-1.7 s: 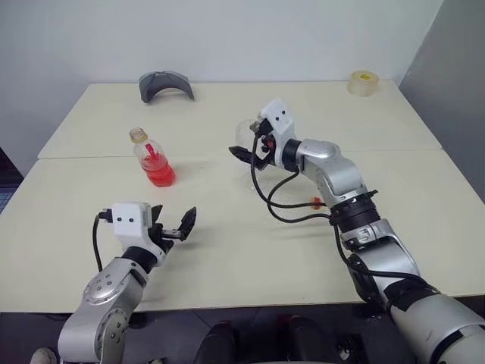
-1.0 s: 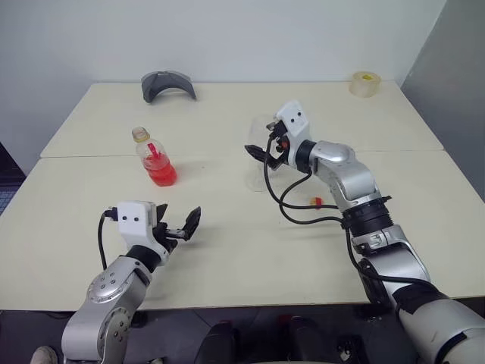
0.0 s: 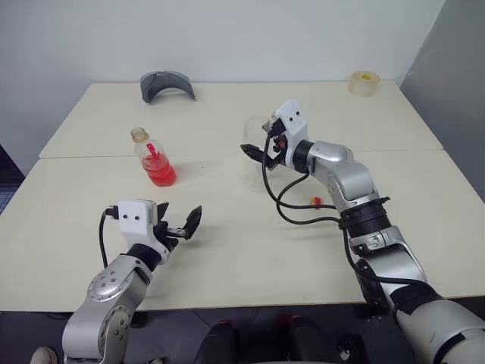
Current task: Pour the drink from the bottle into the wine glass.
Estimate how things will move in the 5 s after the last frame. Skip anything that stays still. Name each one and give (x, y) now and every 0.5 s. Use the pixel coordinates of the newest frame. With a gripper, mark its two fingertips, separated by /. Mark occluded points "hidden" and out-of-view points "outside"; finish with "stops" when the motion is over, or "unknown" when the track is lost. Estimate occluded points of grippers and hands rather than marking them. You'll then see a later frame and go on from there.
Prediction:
plastic bottle of red drink: (155, 159) (155, 159) (155, 159) (155, 159) (155, 159) (155, 159) (155, 159) (155, 159) (156, 158) (156, 157) (160, 150)
left gripper: (168, 202)/(201, 206) (169, 201)/(202, 205) (170, 200)/(203, 204) (171, 200)/(203, 203) (169, 200)/(201, 203) (140, 200)/(177, 199) (109, 176)/(148, 175) (132, 168)/(167, 170) (136, 160)/(171, 161) (141, 151)/(174, 152) (149, 140)/(180, 140)
right gripper: (240, 146)/(262, 127) (246, 142)/(268, 123) (241, 133)/(264, 113) (237, 118)/(262, 98) (247, 93)/(276, 70) (267, 209)/(282, 175) (251, 206)/(270, 173) (244, 187)/(266, 156) (245, 181)/(268, 151) (246, 175)/(270, 147) (247, 169)/(273, 141)

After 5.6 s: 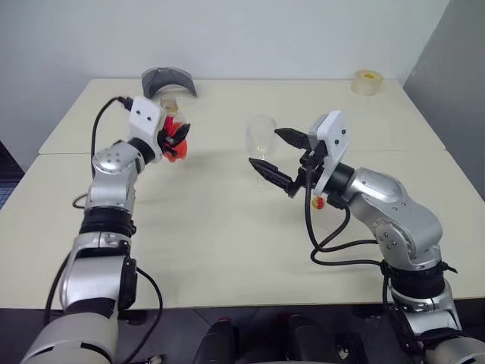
plastic bottle of red drink: (173, 131) (191, 119) (209, 111) (216, 108) (219, 99) (223, 91) (222, 87) (220, 83) (220, 80) stops
left gripper: (161, 120)/(190, 124) (188, 107)/(213, 118) (212, 99)/(232, 117) (224, 96)/(239, 118) (233, 89)/(239, 113) (238, 82)/(239, 106) (239, 80)/(237, 104) (238, 79)/(231, 103) (238, 76)/(228, 100) (238, 74)/(226, 98) (238, 73)/(226, 96)
right gripper: (249, 159)/(274, 131) (253, 140)/(279, 113) (251, 125)/(277, 99) (248, 126)/(273, 100) stops

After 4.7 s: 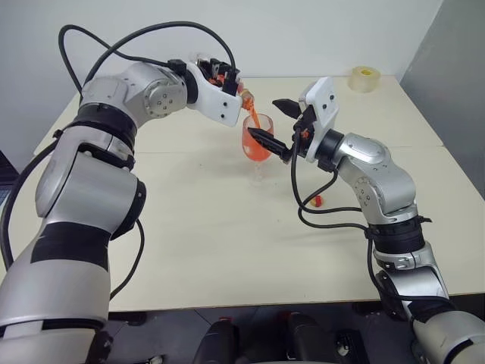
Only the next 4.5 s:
plastic bottle of red drink: (218, 77) (218, 76) (218, 74) (218, 74) (213, 72) (187, 91) (156, 137) (156, 155) (157, 160) (157, 160)
left gripper: (238, 74)/(226, 97) (238, 72)/(225, 96) (239, 70)/(225, 95) (239, 68)/(225, 93) (222, 60)/(229, 86) (181, 80)/(206, 90) (141, 126)/(168, 126) (138, 144)/(165, 142) (142, 156)/(172, 155) (136, 178)/(171, 177)
right gripper: (247, 128)/(272, 102) (246, 129)/(271, 102) (246, 129)/(271, 102) (246, 129)/(271, 102) (246, 129)/(271, 102) (260, 170)/(281, 136) (256, 200)/(277, 167) (253, 200)/(274, 168) (252, 195)/(274, 164) (261, 201)/(284, 174)

